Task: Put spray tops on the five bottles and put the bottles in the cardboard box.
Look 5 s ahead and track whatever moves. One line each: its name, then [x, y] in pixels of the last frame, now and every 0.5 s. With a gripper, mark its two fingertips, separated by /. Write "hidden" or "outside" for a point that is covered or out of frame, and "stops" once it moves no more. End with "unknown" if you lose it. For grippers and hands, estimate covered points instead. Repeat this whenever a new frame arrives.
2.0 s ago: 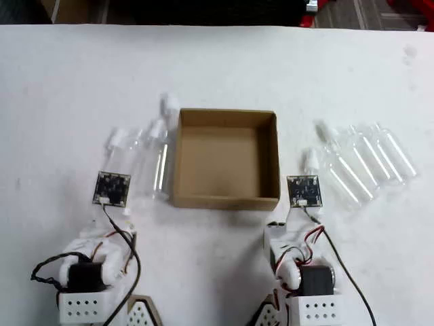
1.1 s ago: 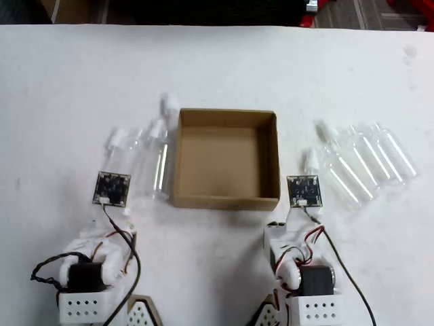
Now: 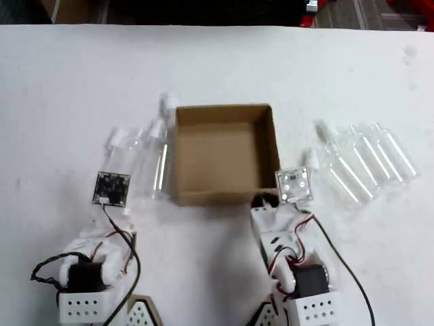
left gripper: [117, 219]/[122, 219] [117, 219]/[122, 219] [101, 203]/[106, 203] [85, 187]/[89, 187] [70, 166]/[75, 167] [75, 161]/[79, 162] [90, 147]/[97, 149] [108, 113]/[125, 120] [124, 116]/[145, 123] [129, 127]/[149, 134] [127, 130]/[147, 136]
right gripper: [259, 194]/[264, 193] [268, 188]/[273, 187] [272, 187]/[277, 186] [276, 186]/[281, 184] stops

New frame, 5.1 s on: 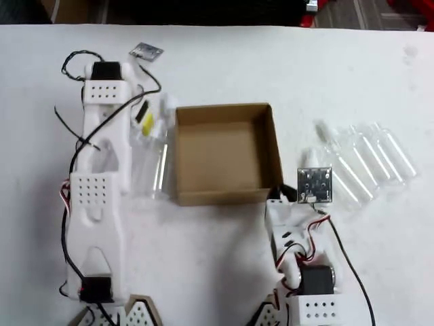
clear plastic bottle: [126, 164] [125, 164] [138, 157] [152, 149] [172, 142] [201, 138] [203, 153] [203, 163] [205, 170] stops
left gripper: [126, 130]/[146, 136] [132, 139]/[144, 143] [151, 120]/[163, 124] [170, 102]/[183, 106] [189, 91]/[201, 94] [205, 90]/[218, 93] [211, 116]/[223, 121] [210, 134]/[226, 141] [207, 143]/[230, 154] [203, 157]/[227, 168] [205, 151]/[229, 162]
right gripper: [277, 186]/[281, 184] [277, 186]/[281, 184] [277, 186]/[281, 184] [277, 186]/[281, 184] [277, 186]/[282, 184] [277, 184]/[283, 183] [300, 171]/[305, 172] [307, 169]/[312, 170] stops

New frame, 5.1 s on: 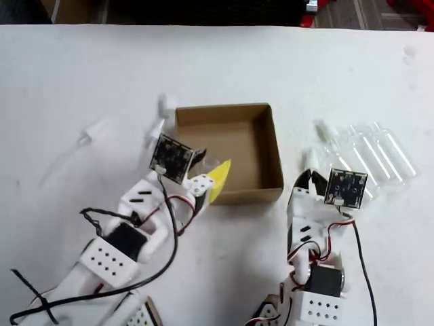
left gripper: [206, 149]/[230, 160] [206, 149]/[222, 156] [205, 155]/[221, 161] [200, 159]/[218, 167] [193, 163]/[216, 173] [159, 166]/[183, 174] [117, 169]/[143, 174] [76, 173]/[103, 174] [90, 160]/[115, 162] [117, 143]/[140, 146] [144, 126]/[165, 131]

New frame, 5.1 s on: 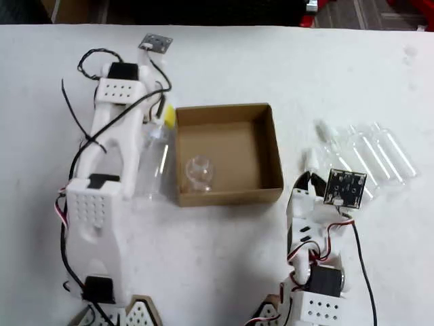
clear plastic bottle: [152, 166] [148, 168] [144, 170] [147, 170] [150, 169] [151, 169] [151, 169] [155, 155] [160, 137] [165, 119] [177, 88]
white spray top: [152, 139] [149, 138] [146, 137] [146, 137] [145, 137] [144, 137] [143, 137] hidden hidden hidden hidden
left gripper: [149, 122]/[170, 128] [135, 127]/[155, 132] [123, 133]/[143, 137] [132, 138]/[152, 141] [139, 140]/[160, 142] [142, 141]/[160, 143] [145, 142]/[158, 145] [151, 126]/[164, 128] [159, 105]/[172, 107] [166, 84]/[180, 86] [182, 49]/[196, 50]

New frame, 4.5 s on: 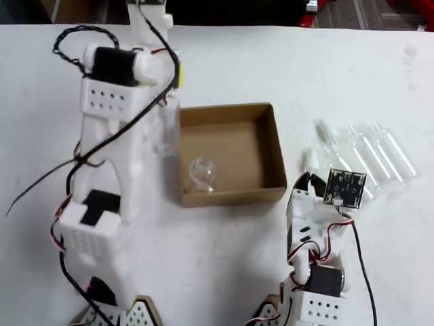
clear plastic bottle: [165, 119] [177, 88] [176, 97] [149, 129] [156, 107] [173, 90] [189, 98] [199, 109] [198, 119] [197, 121] [194, 122]
left gripper: [166, 84]/[180, 86] [182, 49]/[196, 50] [170, 46]/[191, 52] [132, 81]/[157, 88] [140, 64]/[161, 68] [159, 54]/[177, 58] [180, 66]/[196, 69] [195, 79]/[210, 82] [198, 89]/[211, 92] [196, 91]/[209, 94] [192, 93]/[207, 96]

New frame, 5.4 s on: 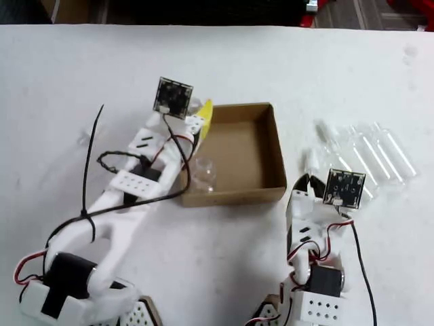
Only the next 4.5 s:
left gripper: [189, 94]/[210, 99] [186, 88]/[209, 92] [158, 78]/[188, 79] [137, 129]/[165, 128] [117, 180]/[142, 177] [108, 212]/[130, 209] [107, 220]/[129, 217] stops
right gripper: [307, 173]/[312, 175] [307, 173]/[312, 175] [307, 173]/[312, 175] [307, 173]/[312, 175] [307, 173]/[312, 175] [307, 173]/[312, 175] [302, 174]/[307, 175] [296, 175]/[301, 177] stops

